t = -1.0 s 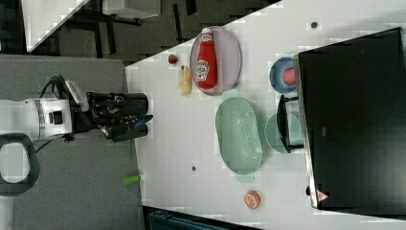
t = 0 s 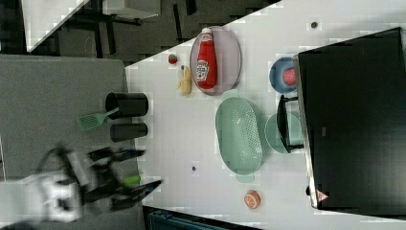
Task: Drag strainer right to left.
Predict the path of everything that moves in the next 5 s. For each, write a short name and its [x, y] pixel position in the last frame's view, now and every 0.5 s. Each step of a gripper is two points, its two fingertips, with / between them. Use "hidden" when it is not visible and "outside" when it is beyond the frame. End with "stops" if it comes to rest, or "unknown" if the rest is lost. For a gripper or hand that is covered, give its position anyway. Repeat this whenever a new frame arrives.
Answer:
green oval strainer: [239, 136] [239, 136] [238, 136] [238, 136] [236, 136] [223, 138] [210, 140] [200, 139] [192, 137] [179, 140] [171, 143]
robot gripper: [145, 151]/[162, 181] [208, 143]/[219, 169] [220, 139]/[229, 164] [233, 134]/[238, 159] [241, 130]/[244, 155] [225, 131]/[229, 155] [210, 132]/[214, 154] [200, 131]/[203, 153] [192, 128]/[195, 150] [180, 134]/[183, 154] [170, 136]/[172, 156]

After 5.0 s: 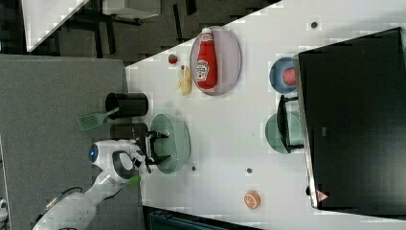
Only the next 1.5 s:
robot gripper: [169, 137]/[171, 156] [167, 134]/[171, 153] [157, 128]/[163, 148] [121, 111]/[133, 134]

